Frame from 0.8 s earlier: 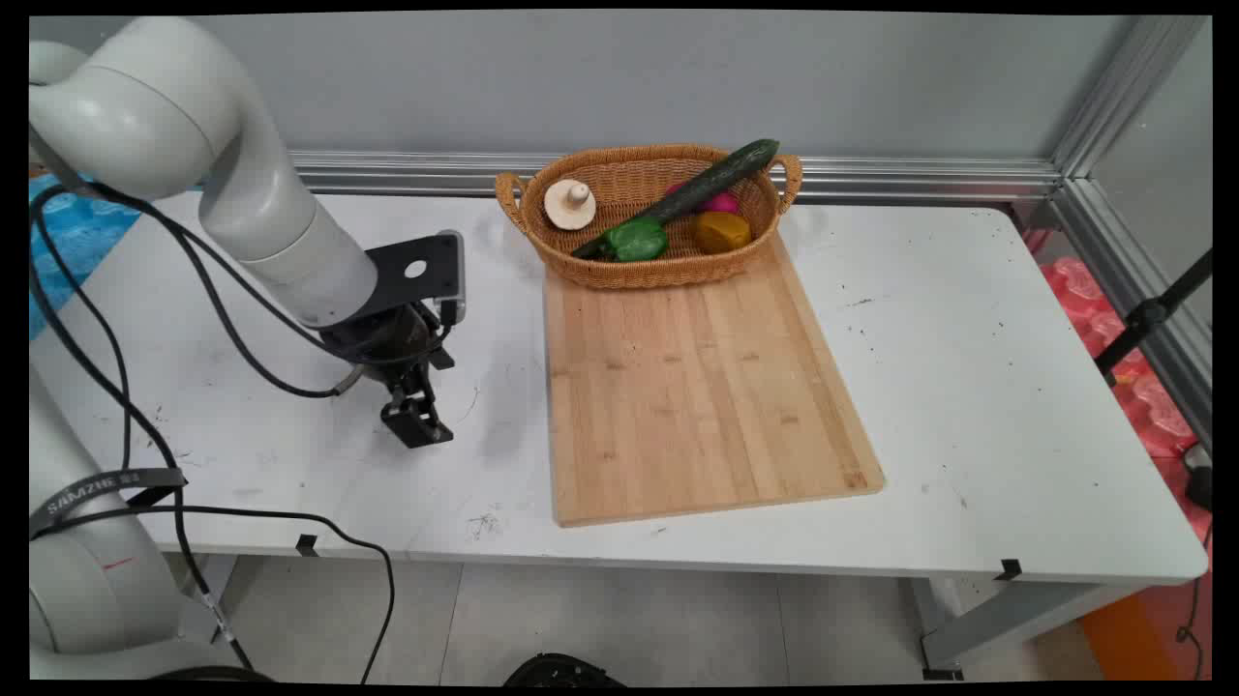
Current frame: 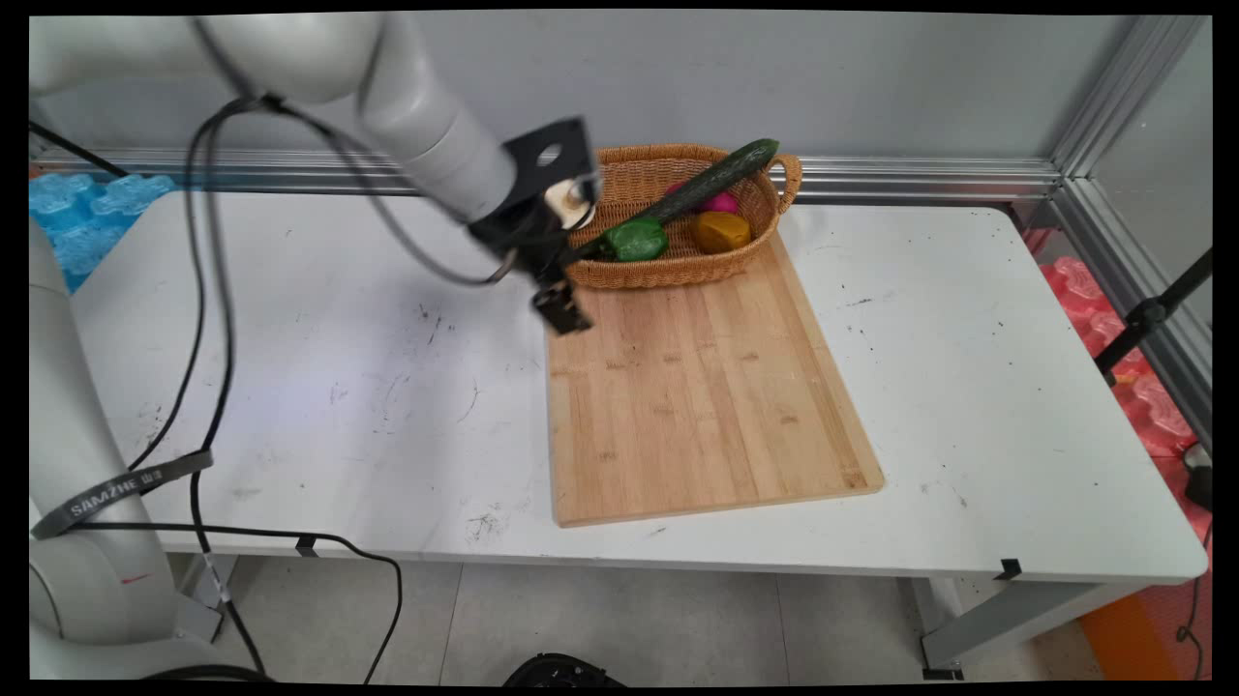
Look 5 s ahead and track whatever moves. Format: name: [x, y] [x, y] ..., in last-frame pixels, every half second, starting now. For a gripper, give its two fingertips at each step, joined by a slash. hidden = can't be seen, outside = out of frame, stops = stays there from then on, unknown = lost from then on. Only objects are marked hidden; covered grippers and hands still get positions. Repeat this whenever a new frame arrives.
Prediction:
long dark green cucumber: [679, 199] [679, 199] [679, 199] [679, 199] [679, 198] [687, 193] [713, 182] [740, 170] [764, 194] [751, 253] [719, 326]
robot gripper: [573, 329]/[577, 259] [634, 263]/[626, 204] [682, 212]/[665, 167] [690, 208]/[675, 177] [691, 207]/[678, 182] [701, 200]/[689, 179] [729, 187]/[717, 164] [757, 173]/[746, 150] [781, 197]/[770, 173] [768, 259]/[758, 233] [735, 333]/[728, 307]

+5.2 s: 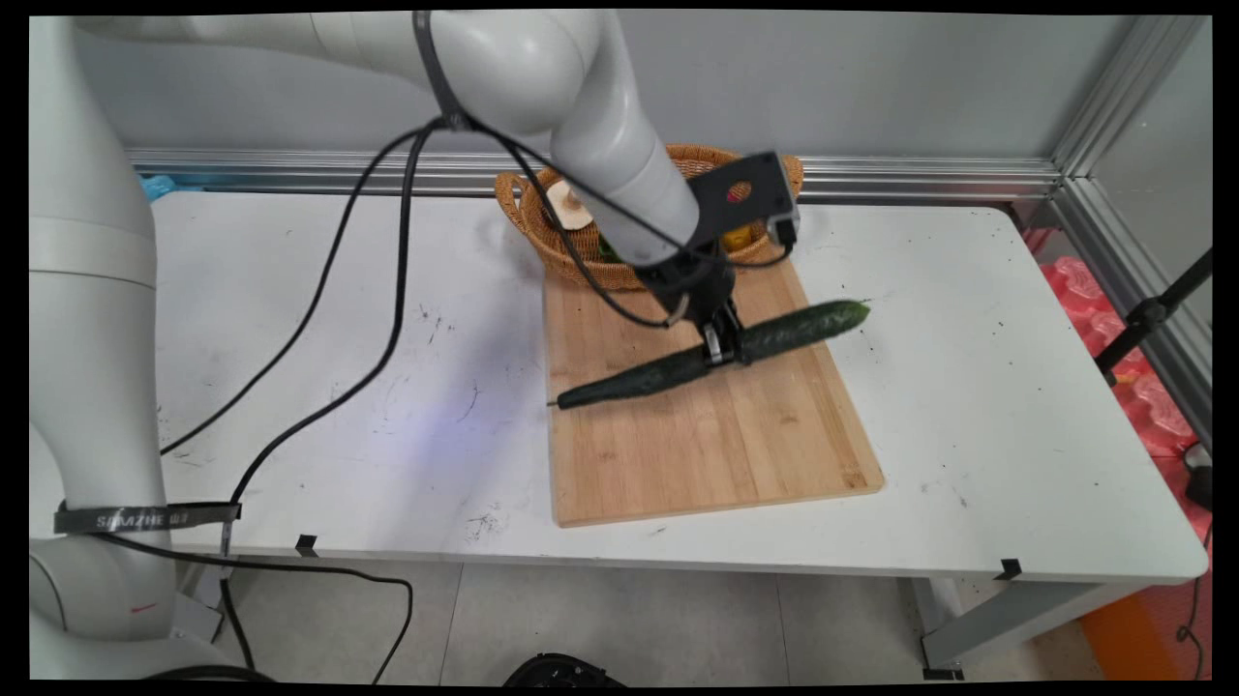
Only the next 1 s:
long dark green cucumber: [712, 356] [721, 402] [732, 431]
robot gripper: [726, 363]/[720, 338] [732, 414]/[726, 387] [740, 445]/[734, 416]

